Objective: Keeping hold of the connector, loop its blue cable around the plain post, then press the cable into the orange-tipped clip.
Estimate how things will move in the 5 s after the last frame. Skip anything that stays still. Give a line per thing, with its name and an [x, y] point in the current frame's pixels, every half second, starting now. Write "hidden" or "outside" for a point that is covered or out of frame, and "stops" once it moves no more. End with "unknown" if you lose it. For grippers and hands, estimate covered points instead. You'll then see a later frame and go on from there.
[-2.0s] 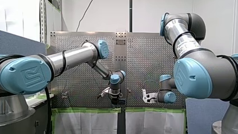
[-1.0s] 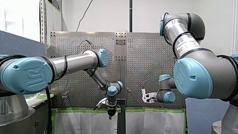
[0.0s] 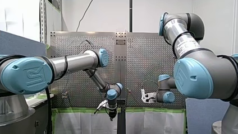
blue cable with connector: [114, 100] [114, 99] [115, 97] [117, 95] [118, 92] [119, 91] stops
robot's left gripper: [113, 118] [115, 118] [116, 109] [115, 101] [116, 93] [117, 91] [118, 92] [118, 93] [119, 95] stops
robot's right gripper: [144, 97] [144, 97] [145, 97] [148, 97] [149, 97] [150, 98] [151, 98] [153, 98] [153, 97] [154, 102] [154, 102]

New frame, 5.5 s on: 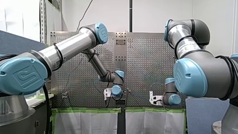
robot's right gripper: [155, 101] [156, 98] [155, 97] stops

